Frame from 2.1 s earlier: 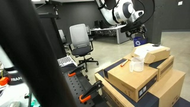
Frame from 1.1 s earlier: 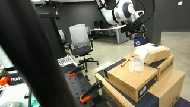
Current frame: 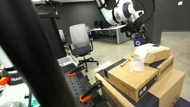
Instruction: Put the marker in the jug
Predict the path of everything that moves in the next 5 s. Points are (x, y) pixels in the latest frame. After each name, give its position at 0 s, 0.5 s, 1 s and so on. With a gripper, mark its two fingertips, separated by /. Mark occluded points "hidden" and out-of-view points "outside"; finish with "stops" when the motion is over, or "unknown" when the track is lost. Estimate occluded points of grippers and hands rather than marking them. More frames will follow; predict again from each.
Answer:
gripper: (144, 38)/(133, 40) (144, 38)/(133, 40) (144, 38)/(133, 40) (144, 38)/(133, 40) (144, 37)/(133, 40) (146, 30)/(135, 34) (143, 33)/(132, 36) (142, 31)/(131, 35) (138, 34)/(127, 38) (136, 38)/(124, 41) (135, 38)/(124, 41)

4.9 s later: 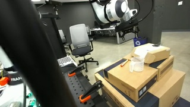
gripper: (137, 38)/(125, 41) (133, 40)/(121, 42) (134, 40)/(123, 42) (133, 42)/(121, 43) (133, 42)/(121, 43) (131, 43)/(119, 44) (126, 48)/(115, 48) (130, 50)/(119, 51) (129, 51)/(118, 51) (129, 51)/(118, 52) (128, 52)/(117, 53)

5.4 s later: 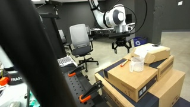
gripper: (128, 54)/(117, 54) (126, 54)/(116, 55) (125, 54)/(114, 54) (125, 54)/(114, 54) (122, 58)/(112, 58) (121, 62)/(111, 60) (121, 63)/(111, 61) (122, 64)/(112, 62) (122, 64)/(112, 63) (122, 64)/(112, 63) (123, 66)/(113, 64)

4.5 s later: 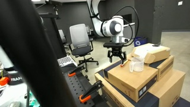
gripper: (122, 65)/(112, 63) (124, 66)/(113, 64) (125, 64)/(116, 63) (126, 65)/(117, 63) (128, 64)/(118, 63) (128, 64)/(119, 63) (129, 63)/(119, 62) (130, 64)/(120, 63) (130, 63)/(121, 62) (129, 64)/(122, 63) (127, 64)/(126, 63)

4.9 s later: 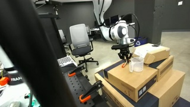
orange and yellow marker: (126, 63) (126, 63) (126, 63) (125, 62) (125, 62) (125, 61) (127, 57) (128, 55) (128, 53) (127, 52) (126, 50)
gripper: (128, 64)/(125, 63) (127, 63)/(126, 63) (127, 63)/(126, 63) (127, 62)/(126, 62) (127, 62)/(125, 61) (126, 61)/(125, 61) (129, 56)/(127, 56) (129, 55)/(128, 55) (130, 53)/(128, 53) (129, 51)/(127, 51) (126, 50)/(124, 50)

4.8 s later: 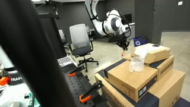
orange and yellow marker: (125, 51) (126, 50) (128, 48) (130, 48) (133, 48) (134, 49) (136, 49) (138, 48) (139, 47) (139, 48) (139, 49)
gripper: (127, 50)/(125, 50) (126, 49)/(125, 49) (129, 47)/(128, 47) (131, 47)/(129, 47) (135, 48)/(133, 48) (136, 48)/(134, 48) (138, 48)/(137, 48) (139, 48)/(138, 47) (141, 46)/(140, 46) (141, 47)/(139, 47) (143, 46)/(141, 46)

